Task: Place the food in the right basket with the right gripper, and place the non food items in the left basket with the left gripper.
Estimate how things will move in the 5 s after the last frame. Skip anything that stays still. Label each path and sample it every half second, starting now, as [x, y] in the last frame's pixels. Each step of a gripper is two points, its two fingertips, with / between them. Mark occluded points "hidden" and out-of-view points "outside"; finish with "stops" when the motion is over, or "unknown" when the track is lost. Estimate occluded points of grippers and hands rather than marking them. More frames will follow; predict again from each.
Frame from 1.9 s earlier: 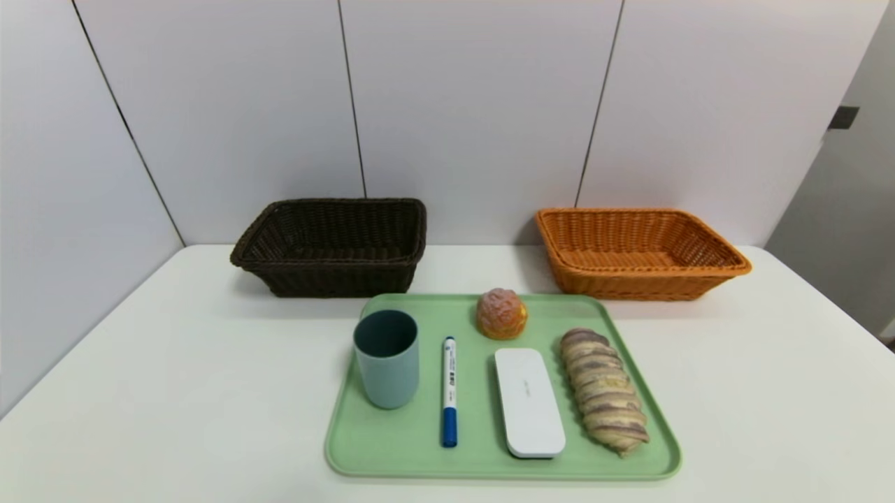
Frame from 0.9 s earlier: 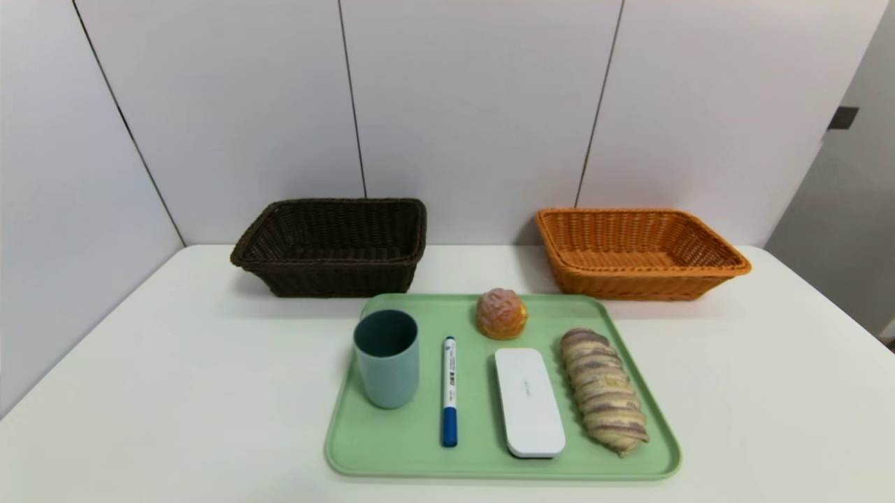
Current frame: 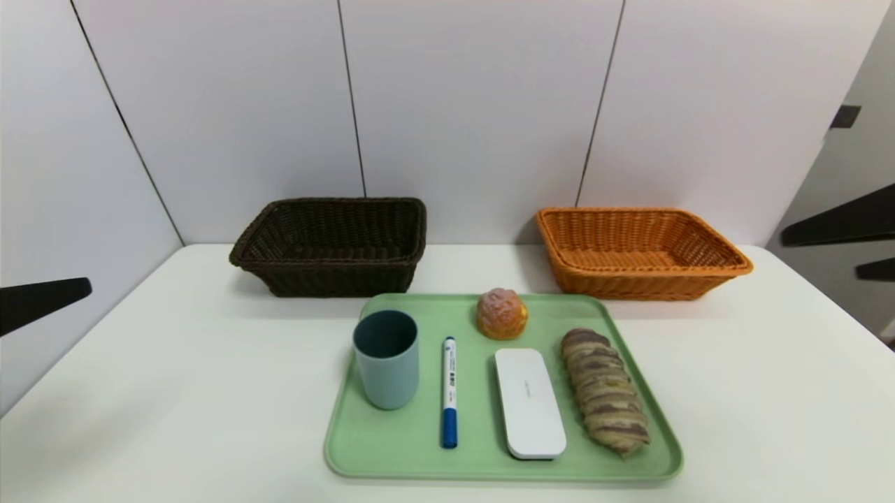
striped long bread: [604, 390] [604, 390] [604, 390] [604, 390] [604, 390] [604, 390] [604, 390] [606, 391] [618, 350] [635, 287] [652, 225]
robot's left gripper: outside/[81, 284] [96, 315]/[173, 298] [115, 316]/[191, 302] [112, 316]/[187, 301] [112, 316]/[188, 303] [116, 316]/[191, 303] [121, 318]/[196, 305] [121, 320]/[196, 307] stops
robot's right gripper: [800, 236]/[869, 266] [614, 326]/[706, 343] [575, 347]/[664, 362] [570, 358]/[655, 374] [567, 364]/[650, 380] [565, 369]/[647, 384] [563, 371]/[645, 387] [577, 375]/[628, 385] [602, 378]/[606, 379] [619, 360]/[624, 361] [649, 228]/[653, 230]

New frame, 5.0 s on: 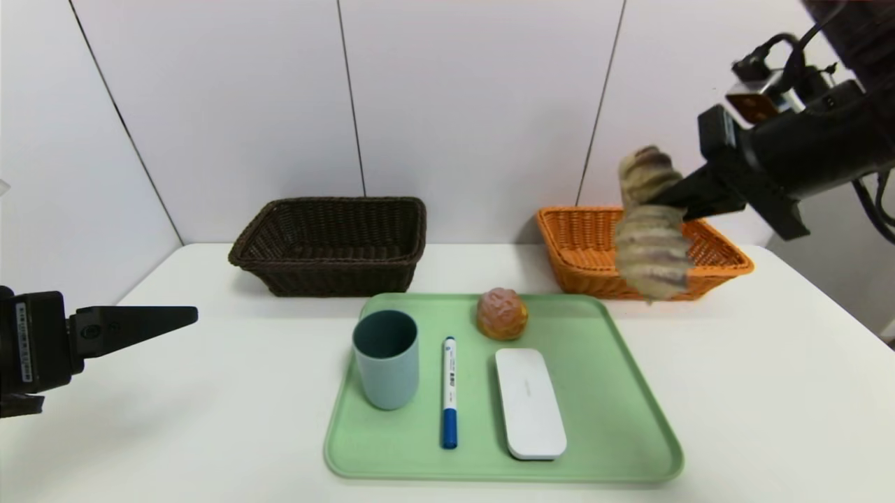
striped long bread: [652, 225] [644, 219] [637, 213] [631, 215] [633, 221] [632, 235] [639, 260] stops
robot's left gripper: [115, 323]/[191, 311] [108, 330]/[184, 318] [111, 330]/[186, 318] [117, 331]/[192, 320] [117, 336]/[193, 324] [117, 337]/[193, 326] [116, 337]/[192, 325] [112, 327]/[188, 315] [108, 328]/[184, 316] [107, 342]/[181, 335] [129, 392]/[199, 408]
robot's right gripper: [649, 228]/[653, 230] [645, 140]/[647, 143] [638, 173]/[639, 176] [639, 210]/[640, 213] [641, 213]/[641, 218] [636, 200]/[644, 235] [637, 191]/[647, 238] [631, 164]/[643, 222] [620, 210]/[683, 265] [614, 249]/[700, 290] [536, 346]/[635, 359]

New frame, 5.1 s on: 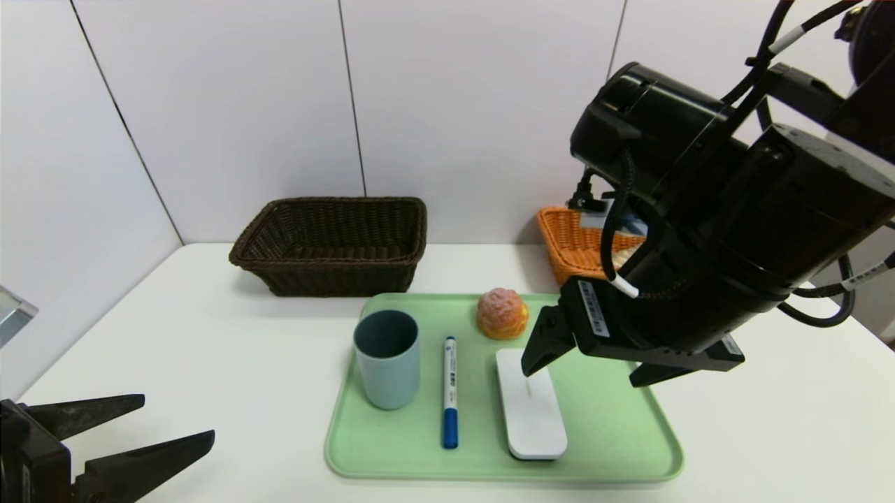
robot's left gripper: [140, 403]/[208, 431] [202, 414]/[258, 476] [249, 401]/[306, 456] [310, 367]/[365, 406] [336, 375]/[388, 418] [350, 365]/[401, 408] [368, 343]/[419, 383] [373, 343]/[423, 382] [377, 337]/[428, 375] [381, 330]/[433, 366] [385, 328]/[437, 364]
robot's right gripper: [533, 369]/[634, 376] [523, 366]/[620, 367] [560, 345]/[656, 341] [552, 327]/[648, 324] [553, 324]/[649, 323] [551, 327]/[647, 324] [550, 332]/[646, 326] [576, 309]/[656, 292] [617, 241]/[689, 232] [629, 243]/[701, 236] [631, 252]/[703, 245]

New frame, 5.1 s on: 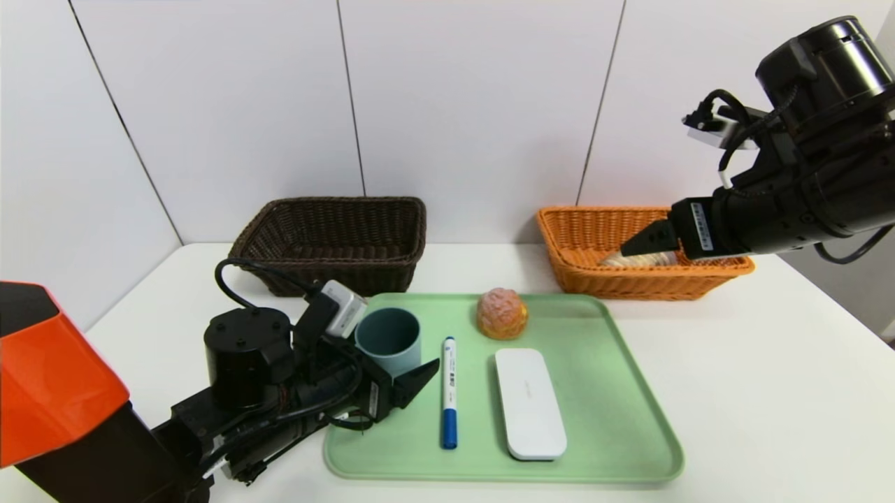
teal cup: [389, 356] [390, 355] [390, 355] [391, 347] [378, 320] [343, 265] [308, 210] [294, 189] [304, 208] [310, 220] [313, 226]
robot's left gripper: [385, 328]/[437, 363] [387, 327]/[438, 362] [386, 326]/[438, 361] [395, 329]/[430, 353] [399, 297]/[437, 320] [336, 131]/[382, 130] [274, 144]/[314, 140] [290, 187]/[326, 182] [297, 202]/[331, 198] [302, 215]/[335, 211] [303, 218]/[338, 214]
robot's right gripper: [631, 253]/[703, 245] [631, 253]/[703, 246] [631, 255]/[703, 247] [633, 255]/[705, 247] [636, 258]/[709, 250] [637, 258]/[711, 251] [642, 257]/[716, 250] [644, 259]/[719, 253] stops

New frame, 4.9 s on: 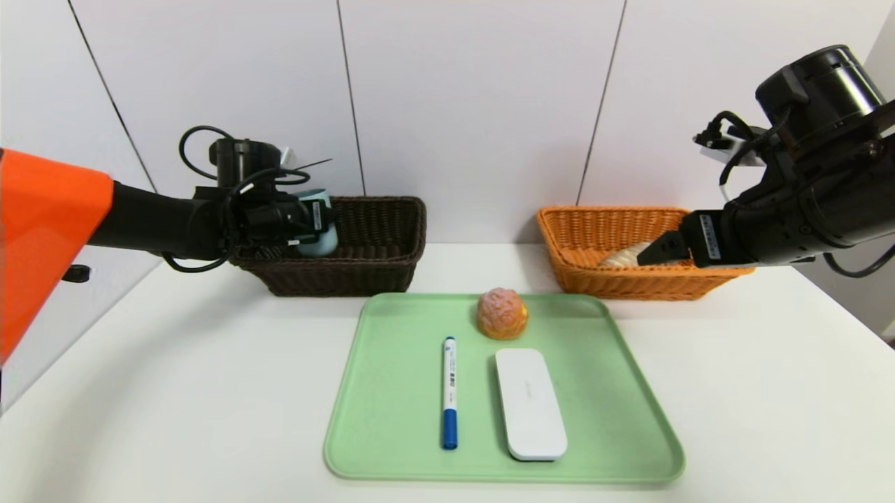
robot's left gripper: [304, 218]/[336, 214] [300, 216]/[342, 212] [286, 178]/[335, 172] [279, 138]/[341, 129] [313, 227]/[396, 222] [373, 305]/[460, 309] [392, 343]/[478, 349] [403, 370]/[486, 379] [401, 376]/[480, 382] stops
robot's right gripper: [647, 263]/[721, 258] [648, 262]/[721, 258] [648, 265]/[722, 261] [650, 265]/[725, 263] [651, 275]/[728, 277] [657, 276]/[735, 280] [663, 282]/[743, 291] [661, 301]/[741, 307] [666, 303]/[746, 310] [667, 305]/[747, 312] [666, 308]/[746, 318]

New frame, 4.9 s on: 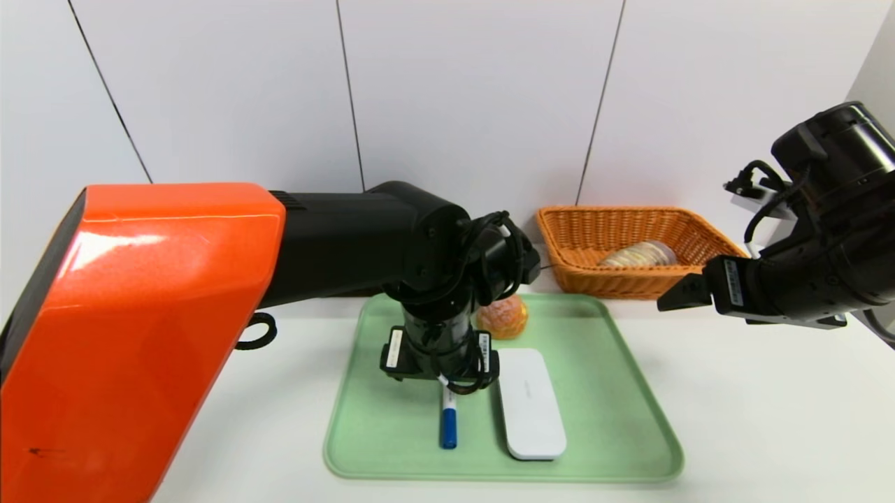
white marker with blue cap: [449, 393] [449, 393] [449, 393] [445, 385] [451, 335] [417, 225] [380, 179] [369, 204] [364, 219] [365, 241] [366, 254]
robot's left gripper: [405, 374]/[479, 379] [406, 377]/[479, 386] [424, 379]/[464, 384] [442, 381]/[447, 382] [454, 326]/[460, 326] [422, 181]/[428, 178] [360, 159]/[364, 157] [358, 191]/[362, 189] [360, 205]/[364, 204] [354, 214]/[373, 207] [345, 195]/[386, 179]
robot's right gripper: [666, 308]/[747, 317] [661, 301]/[740, 311] [661, 302]/[740, 312] [661, 301]/[740, 310] [662, 310]/[742, 319] [667, 314]/[747, 324] [669, 306]/[749, 316] [675, 304]/[756, 314] [677, 304]/[759, 314] [682, 308]/[764, 319] [683, 307]/[765, 318]

